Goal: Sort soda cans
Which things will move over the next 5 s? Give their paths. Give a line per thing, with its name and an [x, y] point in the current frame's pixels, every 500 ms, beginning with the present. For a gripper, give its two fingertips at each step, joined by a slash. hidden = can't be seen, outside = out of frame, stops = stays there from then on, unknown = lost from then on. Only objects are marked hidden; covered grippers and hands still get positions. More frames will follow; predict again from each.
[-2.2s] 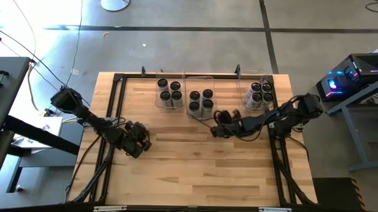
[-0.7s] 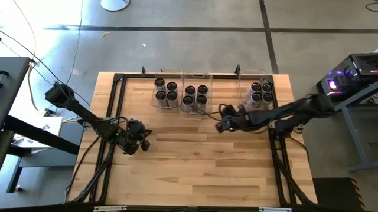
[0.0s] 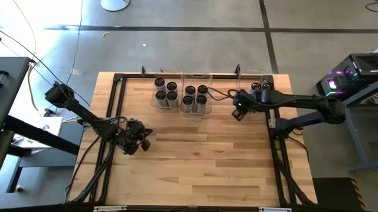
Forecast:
clear plastic bin: [256, 92] [256, 92] [255, 93] [245, 95] [239, 94] [235, 93] [235, 93] [235, 93] [235, 93] [233, 94] [228, 95]
silver can with black top: [202, 94] [200, 87] [196, 89] stops
silver can with black top: [253, 92] [253, 91] [252, 93] [243, 93] [237, 93] [232, 93] [232, 93] [233, 92] [233, 93] [231, 93] [226, 94]
silver can with black top: [265, 92] [265, 92] [264, 93] [253, 95] [248, 94] [244, 93] [244, 93] [244, 93] [244, 93] [242, 95] [237, 96]
silver can with black top: [254, 101] [254, 101] [253, 102] [243, 103] [238, 102] [235, 102] [234, 102] [234, 102] [234, 102] [232, 103] [226, 104]
silver can with black top: [266, 101] [266, 101] [265, 103] [255, 104] [250, 103] [246, 103] [246, 102] [246, 102] [245, 103] [243, 105] [237, 106]
robot's right gripper: [239, 106]/[243, 103] [240, 108]/[244, 103] [241, 109]/[241, 109] [230, 110]/[230, 110] [224, 109]/[224, 109] [221, 111]/[222, 109] [226, 112]/[228, 108] [232, 115]/[235, 111] [227, 115]/[229, 111] [222, 114]/[222, 114] [215, 113]/[215, 113]

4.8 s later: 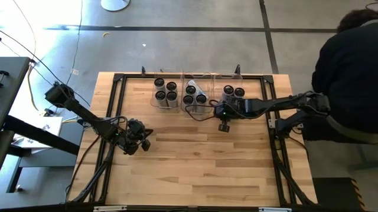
robot's left gripper: [153, 131]/[153, 131] [153, 131]/[153, 131] [155, 132]/[155, 132] [166, 128]/[166, 128] [153, 108]/[153, 108] [140, 104]/[140, 104] [148, 112]/[148, 112] [149, 120]/[149, 120] stops
robot's right gripper: [217, 114]/[217, 114] [214, 112]/[215, 111] [215, 114]/[216, 109] [225, 127]/[225, 122] [237, 123]/[237, 122] [238, 125]/[238, 125] [239, 125]/[239, 125] [236, 124]/[236, 124] stops

